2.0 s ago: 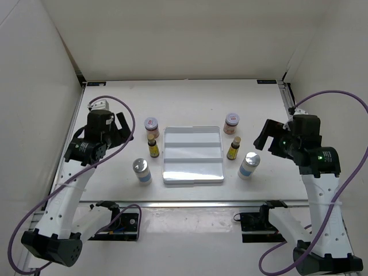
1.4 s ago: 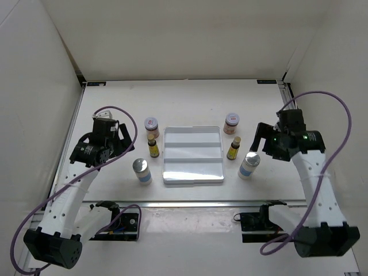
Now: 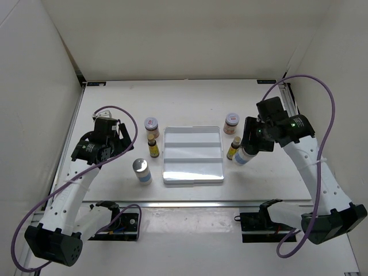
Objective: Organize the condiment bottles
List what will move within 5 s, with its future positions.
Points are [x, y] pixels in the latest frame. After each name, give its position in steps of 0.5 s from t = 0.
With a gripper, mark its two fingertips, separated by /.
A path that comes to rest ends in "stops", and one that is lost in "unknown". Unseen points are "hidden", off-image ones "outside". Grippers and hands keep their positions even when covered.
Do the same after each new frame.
silver-capped shaker with blue label: [245, 153] [221, 160] [217, 164] stops
silver-capped shaker with blue label: [142, 171] [142, 171] [142, 171] [142, 171] [142, 171] [142, 171] [143, 171] [142, 172] [142, 172] [160, 154] [168, 157]
robot's left gripper: [109, 151]/[129, 145] [109, 151]/[129, 145] [112, 151]/[133, 146] [126, 156]/[146, 152] [131, 158]/[152, 157] [135, 160]/[156, 159] [124, 167]/[145, 162] [129, 171]/[150, 167] [131, 171]/[146, 169] [147, 149]/[162, 147] [164, 154]/[178, 155]
robot's right gripper: [241, 146]/[255, 148] [216, 152]/[229, 152] [209, 158]/[222, 157] [203, 147]/[224, 144] [209, 145]/[231, 141] [213, 143]/[235, 140] [213, 146]/[236, 142] [213, 146]/[236, 142] [214, 147]/[236, 143] [218, 147]/[241, 143] [228, 145]/[251, 143]

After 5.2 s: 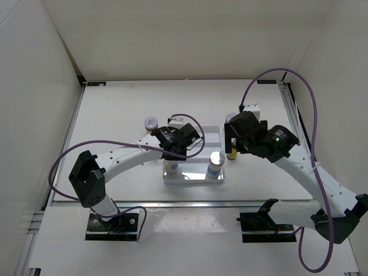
small yellow-label bottle: [233, 148] [233, 148] [233, 148] [233, 148] [228, 134] [218, 140] [215, 146] stops
small yellow-label bottle: hidden [153, 146] [153, 146] [153, 146] [153, 146] [153, 146] [153, 146] [153, 146] [153, 146] [153, 146] [155, 132]
robot's left gripper: [164, 155]/[179, 156] [162, 134]/[184, 135] [127, 126]/[149, 123] [123, 131]/[145, 129] [119, 136]/[140, 134] [118, 135]/[139, 132] [121, 134]/[142, 132] [131, 130]/[151, 128] [140, 136]/[157, 135] [146, 139]/[156, 138] [147, 130]/[154, 129]
robot's right gripper: [230, 145]/[253, 143] [234, 135]/[256, 136] [231, 139]/[244, 138] [233, 141]/[239, 141] [229, 126]/[236, 126] [214, 136]/[220, 135] [208, 140]/[228, 137] [209, 124]/[231, 122] [213, 125]/[235, 122] [217, 126]/[238, 123] [219, 125]/[240, 123]

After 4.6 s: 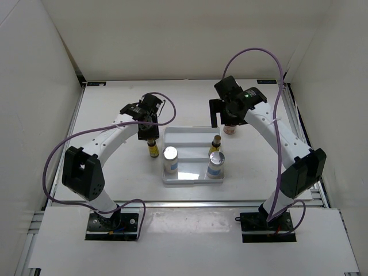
small yellow-label bottle: [153, 146] [156, 128] [165, 138] [170, 145] stops
white-lidded spice jar: [231, 124] [231, 124] [231, 124] [231, 124] [231, 124] [231, 124] [233, 124] [222, 124] [213, 125] [212, 131] [212, 131]
robot's left gripper: [147, 139]/[155, 138] [149, 121]/[157, 120] [164, 126]/[171, 126] [166, 138]/[172, 138] [158, 119]/[177, 120] [122, 122]/[142, 121] [117, 130]/[137, 128] [118, 138]/[137, 136] [117, 145]/[136, 142] [123, 127]/[142, 123] [141, 119]/[159, 118]
robot's right gripper: [217, 126]/[239, 123] [219, 125]/[240, 123] [223, 126]/[245, 125] [224, 127]/[246, 126] [229, 113]/[250, 114] [223, 118]/[241, 118] [228, 123]/[241, 124] [218, 111]/[232, 111] [209, 130]/[222, 129] [204, 125]/[221, 123] [209, 111]/[228, 109]

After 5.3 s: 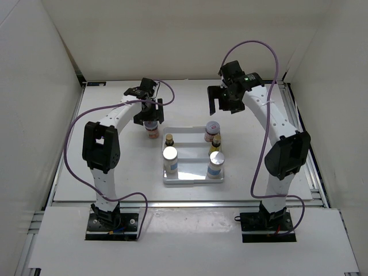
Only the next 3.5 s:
white-lidded spice jar: [152, 128] [156, 124] [169, 114] [175, 127] [176, 127] [172, 132] stops
robot's left gripper: [144, 124]/[160, 123] [145, 121]/[158, 120] [162, 108]/[176, 108] [169, 121]/[182, 122] [169, 122]/[182, 123] [165, 128]/[178, 129] [164, 115]/[182, 116] [120, 99]/[143, 97]
robot's right gripper: [211, 113]/[231, 112] [217, 117]/[237, 117] [221, 118]/[240, 118] [223, 120]/[243, 120] [224, 122]/[244, 122] [223, 124]/[243, 125] [224, 123]/[244, 123] [233, 117]/[254, 119]

